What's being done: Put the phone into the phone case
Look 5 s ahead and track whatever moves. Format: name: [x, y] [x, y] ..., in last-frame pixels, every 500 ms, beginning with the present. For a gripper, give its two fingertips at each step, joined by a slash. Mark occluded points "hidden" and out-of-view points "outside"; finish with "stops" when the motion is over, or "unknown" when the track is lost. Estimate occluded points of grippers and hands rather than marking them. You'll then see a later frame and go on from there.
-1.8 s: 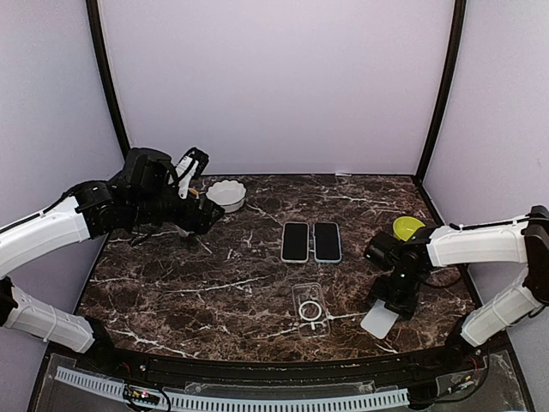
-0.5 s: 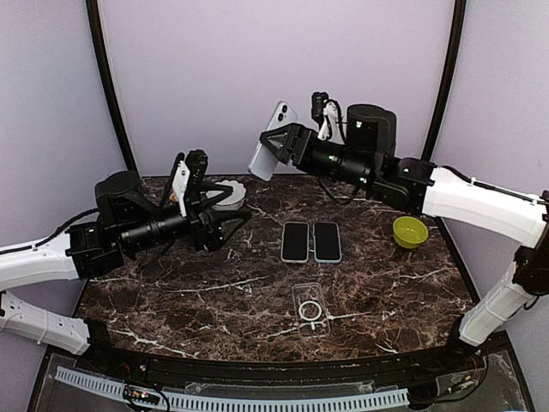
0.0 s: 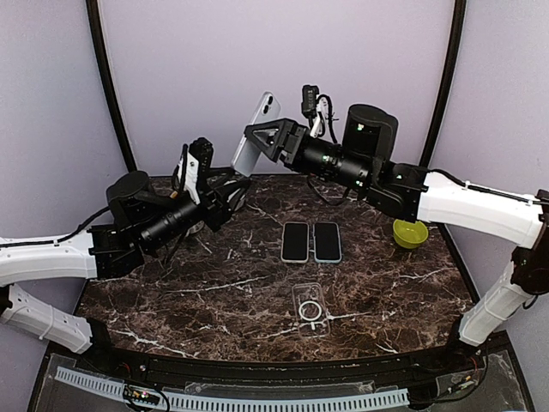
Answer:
silver smartphone: [256, 135] [250, 143] [252, 147] [263, 163] [267, 160] [279, 151] [288, 145] [278, 149] [269, 153] [262, 155] [261, 156]
robot's left gripper: [235, 170]/[249, 181] [238, 161]/[241, 163] [242, 161]/[244, 163] [256, 179]/[258, 180] [261, 178]/[281, 202] [271, 181]/[288, 221] [267, 178]/[265, 200] [272, 191]/[272, 192] [269, 184]/[270, 185] [258, 177]/[260, 178] [256, 180]/[258, 182]
robot's right gripper: [246, 131]/[263, 141] [241, 140]/[257, 150] [243, 137]/[258, 150] [257, 158]/[261, 162] [266, 158]/[267, 160] [281, 143]/[282, 143] [280, 148]/[280, 147] [265, 166]/[265, 164] [248, 145]/[272, 138] [238, 144]/[269, 142] [233, 158]/[264, 157]

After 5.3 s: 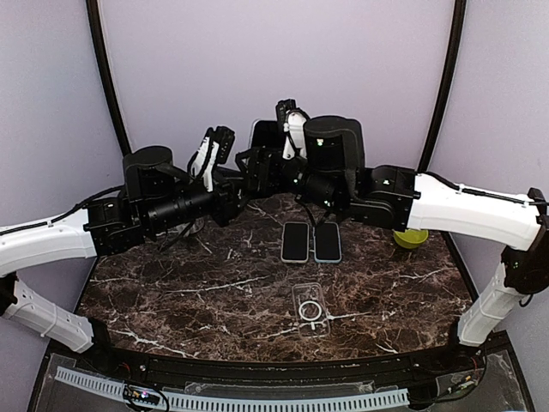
silver smartphone: [267, 158] [302, 218] [307, 296] [310, 304] [310, 308] [310, 309] [311, 309] [314, 308] stops
robot's left gripper: [252, 178]/[262, 185] [209, 193]/[238, 206] [196, 196]/[226, 206] [194, 195]/[225, 206] [194, 195]/[225, 207] [195, 196]/[225, 207] [195, 195]/[225, 207] [195, 195]/[225, 207] [218, 218]/[237, 225] [273, 285]/[284, 290] [286, 293]/[295, 297]
robot's right gripper: [239, 157]/[270, 157] [284, 223]/[314, 220] [289, 292]/[317, 287] [293, 301]/[321, 297] [292, 305]/[320, 301] [293, 307]/[321, 303] [294, 307]/[323, 303] [298, 305]/[329, 300] [301, 281]/[331, 278] [343, 291]/[353, 291] [335, 290]/[342, 290]

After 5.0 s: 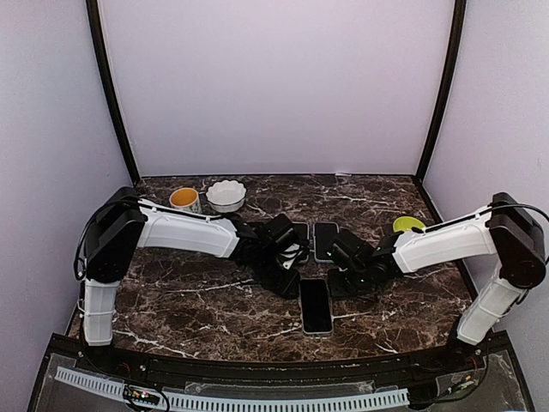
robot's left gripper: [288, 292]/[297, 297] [288, 293]/[296, 297] [280, 281]/[293, 288] [239, 247]/[256, 254] [238, 249]/[256, 257] [240, 251]/[257, 259] [241, 251]/[257, 259] [272, 292]/[283, 300] [279, 306]/[290, 313] [279, 301]/[289, 308] [249, 260]/[262, 266]
robot's right gripper: [332, 290]/[339, 289] [328, 284]/[337, 283] [313, 288]/[340, 283] [301, 311]/[335, 302] [302, 315]/[337, 305] [306, 321]/[337, 311] [306, 320]/[336, 310] [326, 313]/[342, 309] [331, 317]/[331, 317] [324, 311]/[341, 306] [300, 316]/[336, 308]

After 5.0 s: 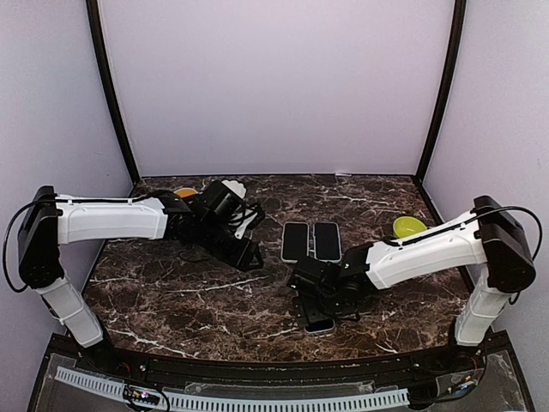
silver smartphone: [314, 305] [313, 304] [303, 285] [290, 264] [281, 252] [275, 256] [250, 267] [252, 275] [254, 285] stops
clear phone case: [315, 307] [314, 307] [303, 287] [290, 266] [281, 253] [274, 257] [249, 268] [252, 275] [254, 286] stops
robot's left gripper: [249, 260]/[262, 266] [245, 265]/[258, 271] [244, 255]/[262, 262] [258, 235]/[272, 238] [270, 239]/[273, 240] [266, 247]/[268, 249] [243, 259]/[246, 262] [245, 262]/[248, 266] [248, 277]/[250, 280] stops
robot's right gripper: [300, 316]/[335, 308] [300, 319]/[328, 311] [291, 301]/[317, 294] [271, 269]/[299, 260] [269, 269]/[297, 257] [263, 272]/[299, 253] [266, 251]/[301, 231] [253, 234]/[286, 213] [252, 248]/[284, 229] [247, 252]/[278, 233] [245, 251]/[275, 230]

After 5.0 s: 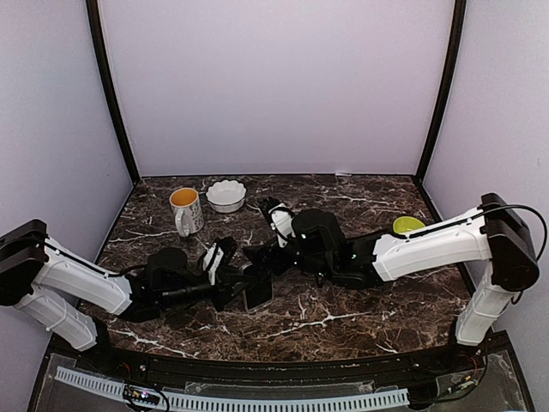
silver smartphone: [256, 285] [257, 287] [257, 287] [267, 287] [278, 287] [288, 288] [294, 300] [298, 305] stops
clear phone case: [256, 286] [256, 287] [256, 287] [265, 285] [274, 283] [284, 285] [292, 299] [298, 305] stops
robot's left gripper: [250, 274]/[253, 278] [249, 275]/[254, 282] [251, 278]/[253, 281] [253, 283]/[254, 286] [269, 278]/[269, 281] [279, 275]/[279, 278] [262, 262]/[275, 279] [260, 290]/[272, 298] [264, 299]/[273, 305] [268, 298]/[276, 304] [277, 300]/[280, 302]
robot's right gripper: [244, 251]/[275, 230] [245, 253]/[274, 233] [241, 253]/[271, 233] [272, 267]/[289, 239] [289, 294]/[294, 270] [287, 291]/[287, 289] [298, 312]/[300, 310] [295, 306]/[300, 305] [300, 302]/[312, 299] [306, 291]/[321, 286] [305, 288]/[306, 288]

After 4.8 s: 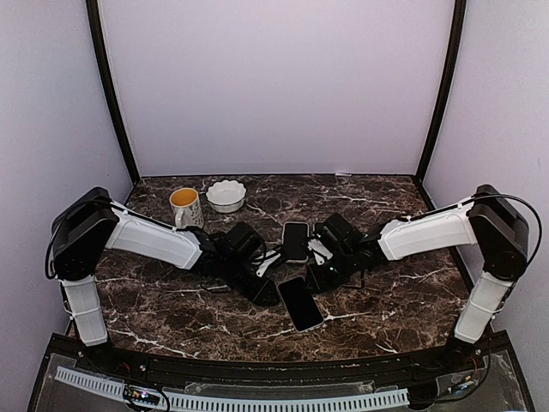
silver smartphone: [301, 304] [300, 305] [299, 304] [299, 304] [297, 306] [293, 309] [293, 308] [293, 308] [293, 308] [295, 305] [336, 246]
clear phone case: [301, 305] [300, 306] [299, 305] [299, 305] [297, 307] [293, 310] [293, 309] [293, 309] [293, 309] [295, 306] [336, 247]
robot's left gripper: [273, 299]/[278, 302] [277, 299]/[280, 301] [266, 289]/[269, 291] [263, 295]/[267, 298] [262, 297]/[266, 299] [256, 295]/[260, 298] [253, 291]/[257, 294] [256, 299]/[261, 302] [217, 253]/[245, 262] [205, 247]/[233, 259] [196, 233]/[225, 248]
robot's right gripper: [305, 290]/[309, 289] [305, 291]/[305, 291] [300, 292]/[309, 289] [316, 311]/[324, 309] [316, 320]/[316, 320] [303, 321]/[314, 315] [289, 291]/[303, 285] [293, 287]/[326, 277] [274, 309]/[307, 295] [276, 307]/[302, 296] [317, 235]/[343, 233]

